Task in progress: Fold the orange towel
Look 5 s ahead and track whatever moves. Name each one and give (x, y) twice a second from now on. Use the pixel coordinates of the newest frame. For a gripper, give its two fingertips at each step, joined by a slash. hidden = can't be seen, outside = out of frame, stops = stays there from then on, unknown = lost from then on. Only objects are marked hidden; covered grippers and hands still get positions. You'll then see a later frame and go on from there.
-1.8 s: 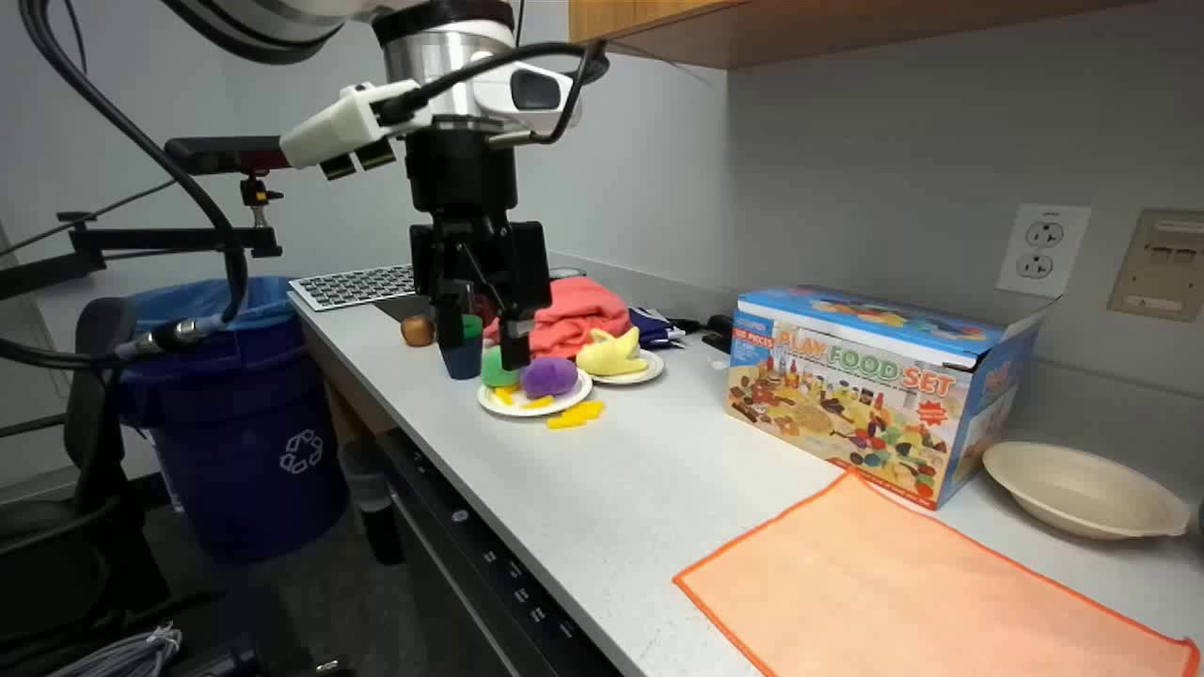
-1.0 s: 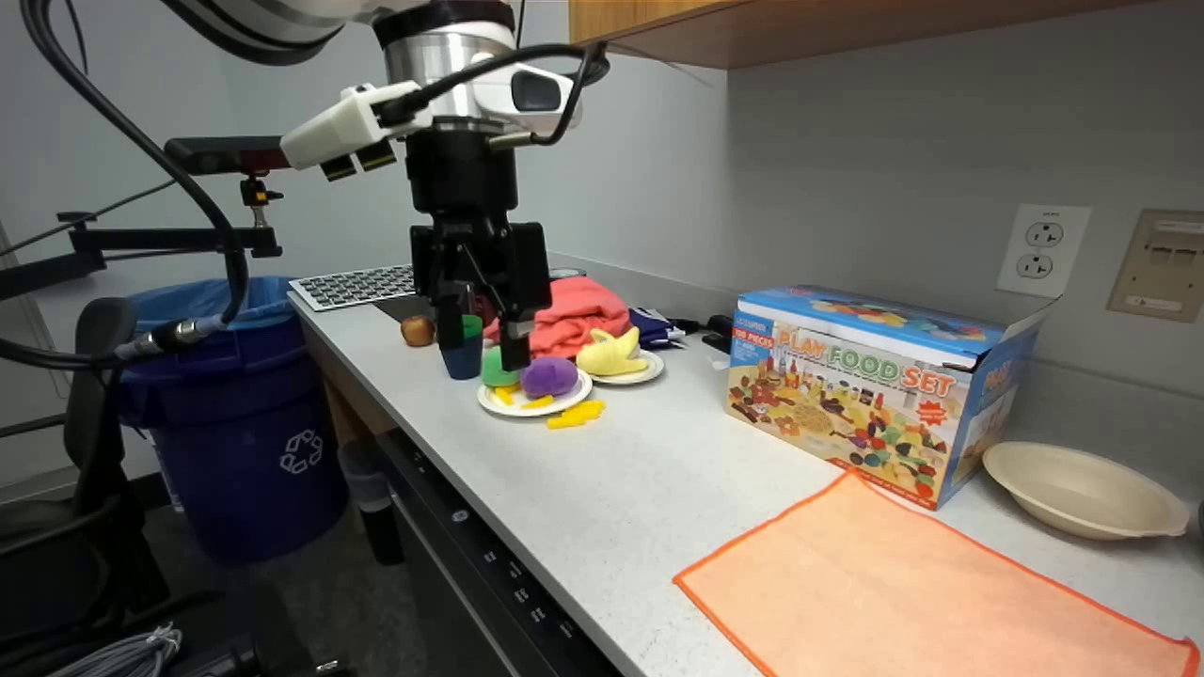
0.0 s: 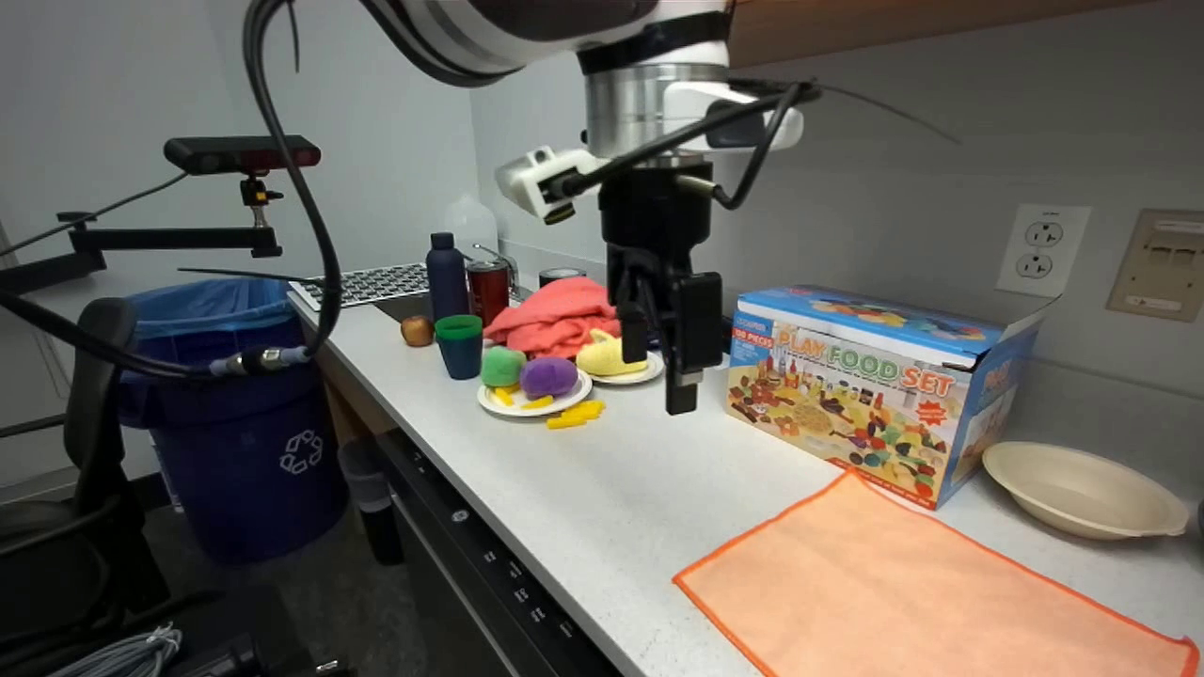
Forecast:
gripper: (681, 410)/(637, 364) (715, 413)/(670, 369) (722, 428)/(686, 379) (795, 451)/(760, 399) (862, 467)/(819, 424) (863, 470)/(819, 432) (861, 474)/(818, 435) (854, 469)/(811, 432) (886, 497)/(840, 461) (888, 508)/(850, 478) (887, 501)/(876, 492)

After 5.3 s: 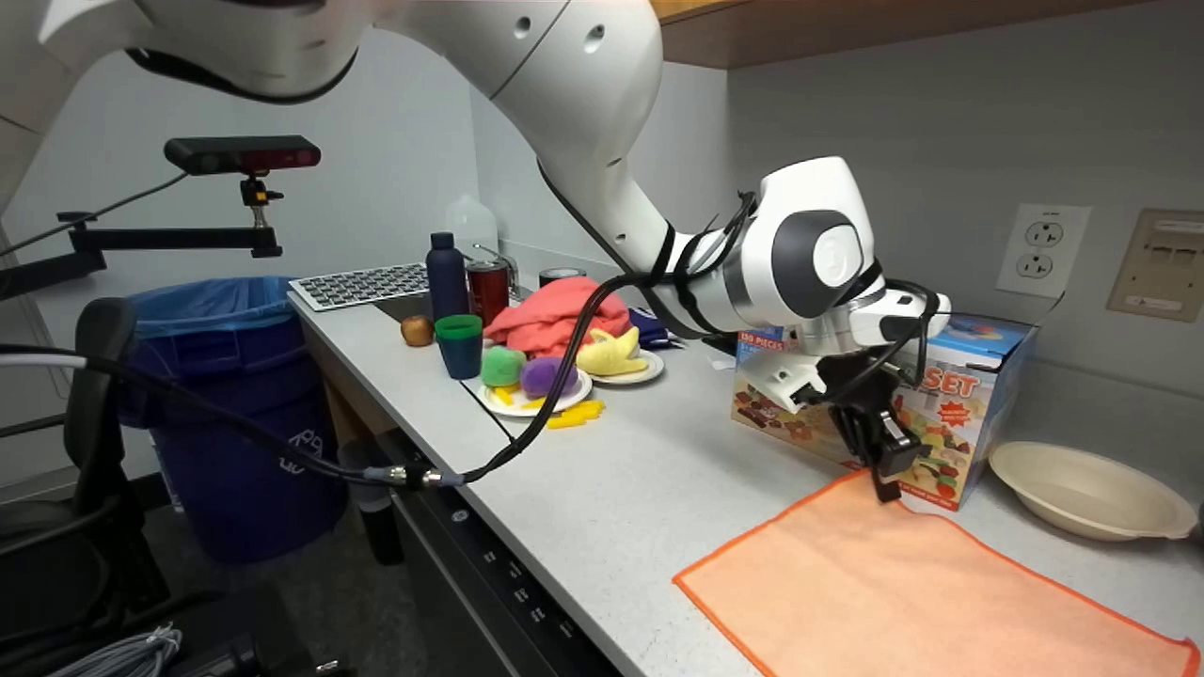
orange towel: (920, 607) (928, 601) (942, 589) (955, 583) (941, 607) (932, 619) (925, 624) (922, 635) (920, 642) (918, 650) (916, 657)
gripper: (889, 499)/(888, 498) (927, 480)/(926, 480) (987, 454)/(986, 454) (1037, 441)/(1034, 440) (964, 515)/(963, 514) (956, 545)/(955, 544) (968, 560)/(967, 558) (976, 585)/(975, 583) (977, 584)/(976, 582) (984, 603)/(984, 600) outside

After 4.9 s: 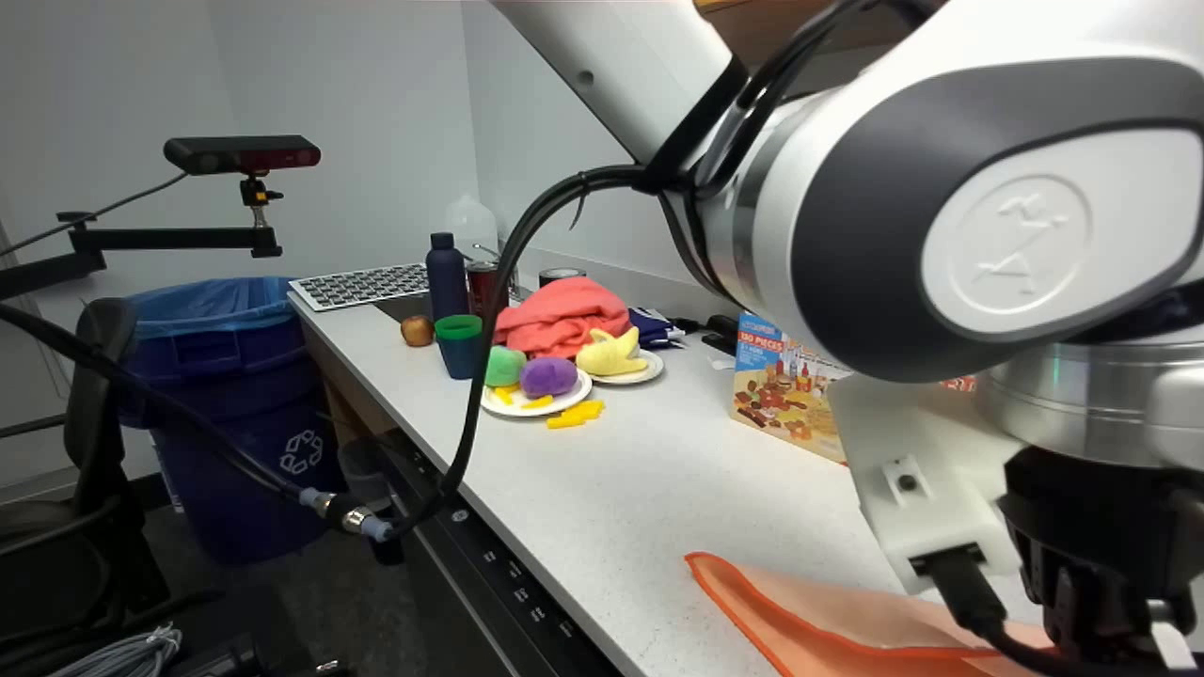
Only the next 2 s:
gripper: outside outside outside outside/(1051, 635) (1000, 558)/(918, 474)

